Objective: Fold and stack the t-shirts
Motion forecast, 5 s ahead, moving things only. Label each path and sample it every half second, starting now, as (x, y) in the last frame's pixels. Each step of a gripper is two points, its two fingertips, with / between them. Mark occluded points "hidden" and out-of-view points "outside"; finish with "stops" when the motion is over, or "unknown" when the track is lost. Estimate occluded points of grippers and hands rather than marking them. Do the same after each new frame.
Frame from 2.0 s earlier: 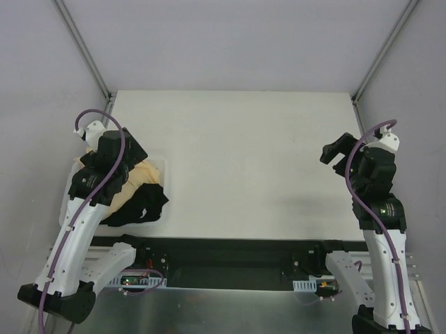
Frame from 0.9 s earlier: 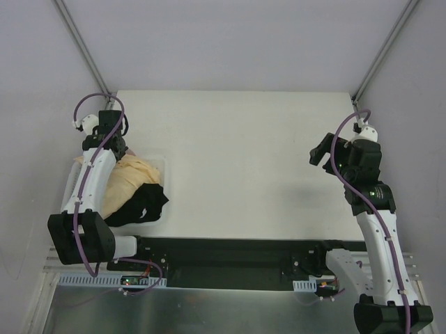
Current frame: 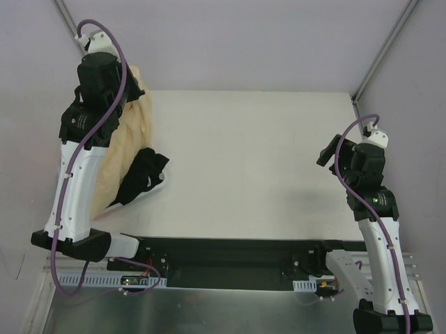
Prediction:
pale yellow t-shirt: (120, 141) (157, 128) (236, 128) (277, 144) (274, 168) (270, 174) (269, 174) (268, 173) (268, 161) (268, 145) (268, 148)
robot's left gripper: (134, 80)/(136, 80) (207, 36)/(208, 37) (278, 32)/(279, 33) (274, 51)/(275, 52) (216, 140)/(217, 140) (208, 143)/(209, 143) (209, 144)/(210, 144) (208, 143)/(209, 143) (202, 120)/(203, 120) (160, 82)/(161, 83) (154, 38)/(155, 39)
robot's right gripper: (323, 152)/(348, 163) (329, 152)/(354, 165) (332, 152)/(357, 165) (337, 153)/(362, 168) (329, 173)/(354, 187) (315, 201)/(336, 218) (314, 196)/(324, 212) (322, 197)/(322, 197) (361, 155)/(361, 155) (443, 135)/(443, 135) outside

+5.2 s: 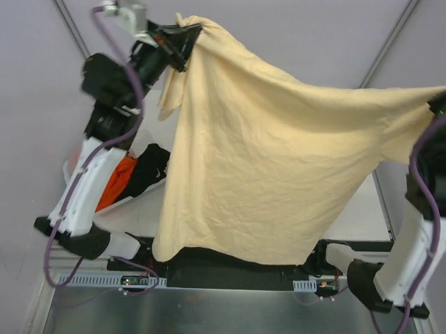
pale yellow t-shirt: (268, 150) (254, 162) (239, 160) (239, 160) (239, 160) (240, 160) (241, 160) (241, 160) (266, 164) (277, 166) (279, 166)
robot's left gripper: (199, 24)/(200, 24) (212, 102)/(233, 104) (214, 130)/(235, 131) (205, 160)/(225, 159) (203, 171)/(223, 169) (211, 181)/(231, 179) (215, 189)/(235, 187) (213, 187)/(233, 182) (225, 156)/(242, 151) (235, 148)/(251, 146) (223, 178)/(241, 178)
robot's right gripper: outside (347, 125)/(370, 132) (307, 133)/(329, 141) (255, 181)/(276, 185) (265, 183)/(287, 187) (276, 181)/(297, 188) (286, 133)/(305, 142) (287, 134)/(305, 143) (313, 174)/(327, 192) (321, 183)/(338, 201) (305, 134)/(323, 147)

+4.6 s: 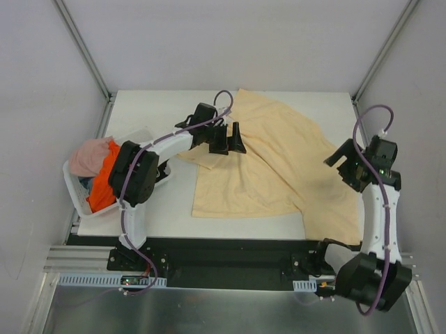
pale yellow t-shirt: (279, 166) (279, 166) (273, 175) (273, 178) (272, 181) (272, 181) (275, 168) (275, 165) (275, 165) (278, 164) (282, 160)
robot's left gripper: (230, 153)/(247, 151) (219, 185)/(238, 184) (210, 215)/(228, 211) (216, 177)/(234, 175) (214, 152)/(233, 148) (212, 147)/(229, 142) (212, 128)/(228, 121) (211, 127)/(227, 120) (206, 134)/(224, 127) (206, 155)/(225, 149) (210, 145)/(227, 138)
robot's right gripper: (325, 162)/(343, 179) (301, 136)/(318, 148) (310, 157)/(325, 173) (323, 188)/(339, 206) (308, 144)/(328, 155) (305, 140)/(324, 147) (316, 121)/(333, 130) (322, 115)/(337, 127) (325, 133)/(343, 145) (318, 162)/(336, 175) (321, 144)/(339, 157)

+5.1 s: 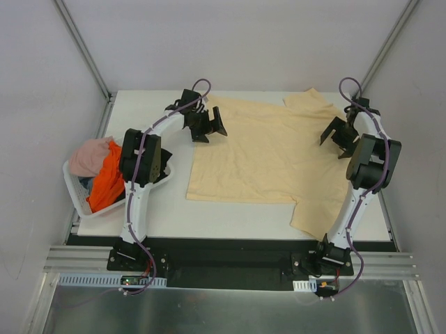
robot's left gripper: (210, 141)/(227, 134) (200, 150)/(221, 146) (187, 197)/(207, 189) (180, 196)/(194, 188) (184, 198)/(190, 194) (188, 195)/(188, 194) (187, 198)/(187, 198) (187, 196)/(188, 195) (187, 193)/(188, 193) stops
robot's right gripper: (323, 145)/(340, 157) (337, 137)/(358, 151) (328, 154)/(349, 168) (328, 153)/(349, 168) (328, 154)/(348, 168) (329, 166)/(349, 182) (306, 201)/(328, 217) (299, 225)/(317, 237) (304, 230)/(313, 235) (303, 228)/(307, 230) (308, 223)/(308, 223)

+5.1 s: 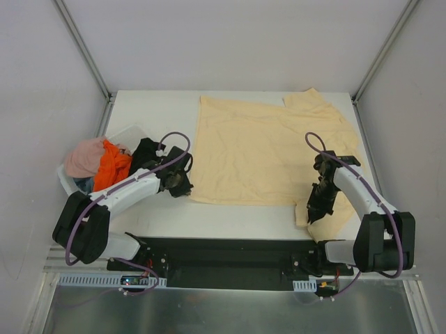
pale yellow t-shirt: (283, 159) (281, 162) (280, 156) (279, 148) stops
robot's left gripper: (188, 193)/(189, 193) (186, 202)/(187, 202) (191, 177)/(191, 177) (188, 162)/(189, 161) (190, 151)/(191, 150) (185, 145)/(207, 139) (204, 164)/(226, 158) (205, 171)/(226, 165) (204, 172)/(224, 166) stops
robot's right gripper: (310, 222)/(310, 222) (318, 228)/(318, 229) (322, 194)/(322, 194) (324, 169)/(324, 169) (322, 152)/(324, 152) (317, 140)/(339, 133) (310, 171)/(332, 173) (316, 175)/(326, 178) (322, 169)/(324, 169) (329, 153)/(329, 153) (325, 134)/(344, 145)

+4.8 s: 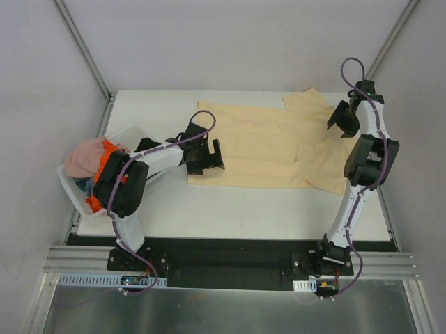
pale yellow t-shirt: (279, 145) (279, 145) (279, 145) (278, 146) (278, 164) (277, 170) (277, 171) (275, 179) stops
robot's left gripper: (203, 173)/(224, 167) (202, 173)/(223, 168) (200, 175)/(221, 170) (197, 177)/(218, 172) (191, 198)/(213, 192) (202, 179)/(224, 174) (202, 199)/(225, 196) (197, 219)/(220, 216) (194, 228)/(218, 225) (194, 163)/(219, 159) (183, 123)/(205, 118)
robot's right gripper: (328, 129)/(342, 137) (330, 160)/(351, 172) (327, 168)/(345, 182) (333, 167)/(350, 181) (336, 195)/(349, 216) (322, 171)/(343, 185) (301, 187)/(322, 197) (303, 199)/(325, 209) (302, 191)/(324, 201) (314, 132)/(337, 142) (310, 101)/(331, 107)

